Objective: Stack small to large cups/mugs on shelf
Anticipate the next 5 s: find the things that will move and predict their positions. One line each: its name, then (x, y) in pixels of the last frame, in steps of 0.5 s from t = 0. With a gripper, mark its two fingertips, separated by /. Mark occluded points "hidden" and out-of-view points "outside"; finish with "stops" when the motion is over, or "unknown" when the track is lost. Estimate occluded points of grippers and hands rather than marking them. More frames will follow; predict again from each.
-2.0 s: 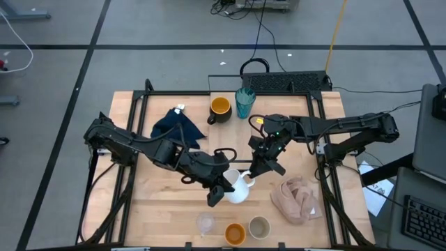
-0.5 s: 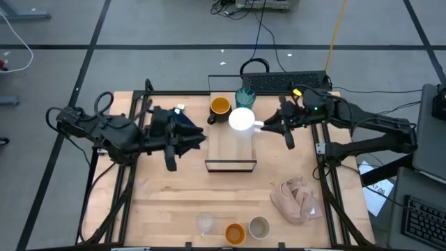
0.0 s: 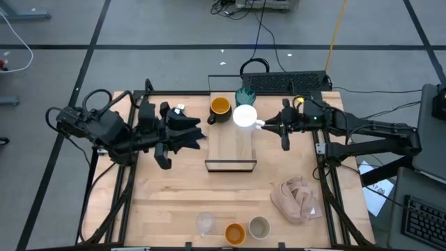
white mug: (246, 117) (250, 123) (264, 122) (257, 131) (252, 135) (249, 134) (246, 132) (245, 131) (243, 129) stops
robot's left gripper: (201, 119)/(202, 128) (198, 111)/(198, 118) (197, 108)/(197, 115) (197, 109)/(197, 115) (202, 114)/(202, 119) (204, 116)/(203, 121) (204, 118)/(205, 123) stops
robot's right gripper: (261, 126)/(262, 124) (263, 131)/(264, 129) (265, 137)/(265, 136) (260, 147)/(260, 147) (255, 150)/(255, 150) (253, 149)/(253, 148) (252, 146)/(252, 146) (252, 143)/(252, 142) (248, 142)/(248, 142) stops

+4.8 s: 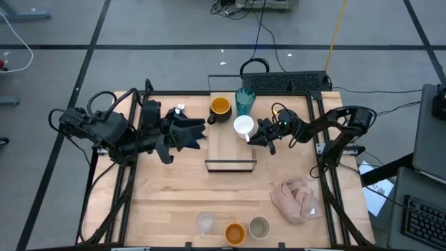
robot's left gripper: (205, 121)/(205, 126) (205, 121)/(205, 126) (206, 122)/(205, 128) (206, 121)/(205, 128) (206, 122)/(206, 130) (214, 144)/(216, 151) (239, 181)/(243, 185) (258, 194)/(261, 196) (241, 174)/(239, 180) (191, 150)/(184, 159) (173, 138)/(166, 148)
robot's right gripper: (247, 142)/(247, 141) (247, 141)/(246, 138) (247, 142)/(246, 138) (251, 147)/(248, 144) (264, 148)/(260, 144) (304, 151)/(295, 148) (316, 148)/(306, 146) (320, 160)/(310, 159) (319, 177)/(308, 174) (285, 210)/(278, 203) (278, 216)/(272, 209)

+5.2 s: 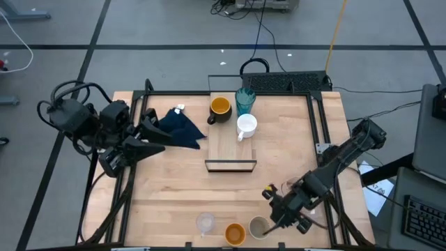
tall beige cup: (259, 227) (259, 227) (259, 227) (259, 227) (259, 227) (260, 226) (261, 226) (260, 220) (259, 210) (270, 217) (276, 212)
robot's left gripper: (173, 139)/(166, 148) (184, 140)/(180, 148) (194, 148)/(191, 156) (194, 149)/(192, 157) (194, 149)/(192, 157) (194, 149)/(192, 157) (194, 149)/(192, 157) (204, 161)/(204, 168) (232, 187)/(234, 193) (248, 204)/(250, 210) (251, 204)/(255, 214)
robot's right gripper: (280, 221)/(274, 215) (282, 229)/(275, 227) (276, 227)/(269, 224) (271, 228)/(265, 225) (272, 232)/(265, 229) (272, 233)/(268, 232) (270, 232)/(270, 232) (273, 228)/(273, 227) (274, 211)/(274, 211) (285, 218)/(285, 217) (296, 208)/(296, 208)

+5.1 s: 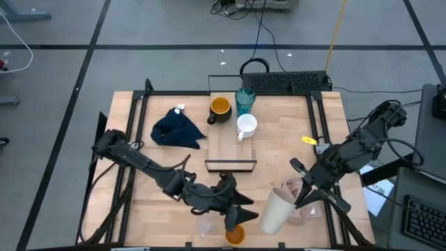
tall beige cup: (277, 211) (273, 217) (262, 213) (252, 210) (251, 212) (252, 211) (254, 207) (248, 171) (205, 119) (210, 112) (221, 98)
robot's left gripper: (254, 203)/(258, 216) (256, 208)/(260, 220) (254, 212)/(259, 223) (254, 213)/(259, 224) (255, 214)/(258, 224) (256, 213)/(259, 222) (257, 208)/(261, 218) (251, 170)/(256, 182) (204, 114)/(216, 125) (204, 107)/(215, 118) (219, 96)/(228, 108)
robot's right gripper: (296, 208)/(296, 208) (289, 214)/(289, 214) (275, 202)/(275, 202) (265, 204)/(265, 204) (265, 205)/(265, 205) (269, 207)/(266, 204) (280, 200)/(273, 193) (301, 182)/(295, 175) (298, 167)/(294, 160) (292, 158)/(290, 151) (294, 157)/(291, 150)

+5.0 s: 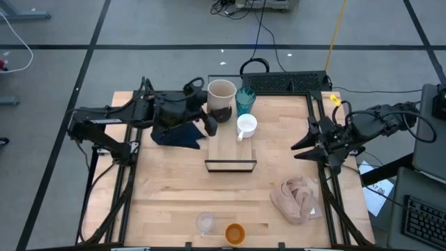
tall beige cup: (221, 98) (219, 108) (216, 119) (214, 127) (211, 129) (215, 130) stops
robot's left gripper: (219, 96)/(228, 108) (227, 108)/(232, 117) (225, 123)/(227, 134) (216, 126)/(218, 136) (211, 128)/(214, 137) (217, 132)/(219, 141) (219, 129)/(222, 138) stops
robot's right gripper: (294, 157)/(291, 150) (298, 155)/(296, 149) (295, 146)/(294, 140) (285, 146)/(286, 140) (276, 143)/(277, 138) (276, 142)/(277, 137) stops

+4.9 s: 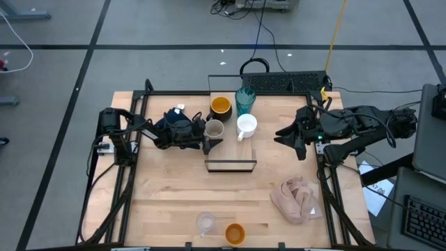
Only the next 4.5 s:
robot's left gripper: (218, 127)/(223, 140) (216, 127)/(221, 141) (212, 129)/(217, 143) (206, 139)/(210, 152) (201, 163)/(202, 169) (196, 164)/(196, 164) (185, 183)/(185, 184) (169, 181)/(169, 182) (172, 175)/(172, 176) (173, 174)/(173, 174)
robot's right gripper: (274, 139)/(276, 134) (275, 140)/(276, 135) (274, 138)/(276, 134) (275, 138)/(276, 133) (271, 143)/(272, 137) (257, 169)/(256, 165) (243, 175)/(241, 170) (232, 191)/(232, 186) (239, 217)/(239, 211) (246, 219)/(246, 214)

